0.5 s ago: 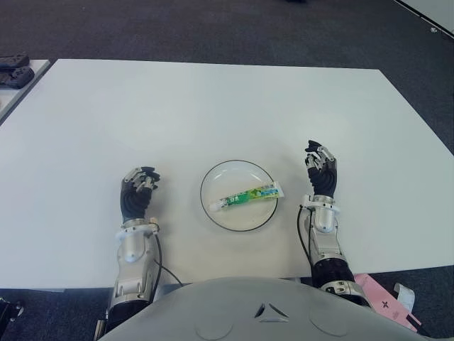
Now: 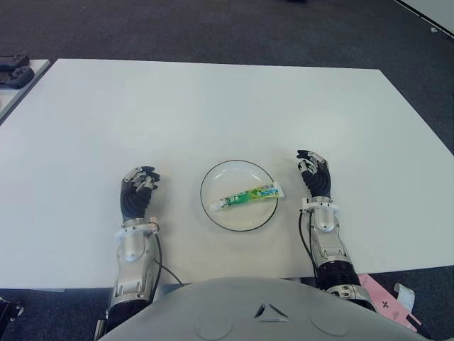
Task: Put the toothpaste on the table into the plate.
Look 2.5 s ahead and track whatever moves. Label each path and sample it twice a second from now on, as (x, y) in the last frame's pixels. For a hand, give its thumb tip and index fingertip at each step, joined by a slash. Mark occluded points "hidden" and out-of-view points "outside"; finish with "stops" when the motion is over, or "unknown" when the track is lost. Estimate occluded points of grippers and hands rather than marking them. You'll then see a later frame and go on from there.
right robot hand: (299, 166)/(297, 151) (299, 169)/(295, 155) (298, 173)/(294, 160) (297, 176)/(292, 165) (297, 178)/(292, 168) (297, 180)/(292, 171)

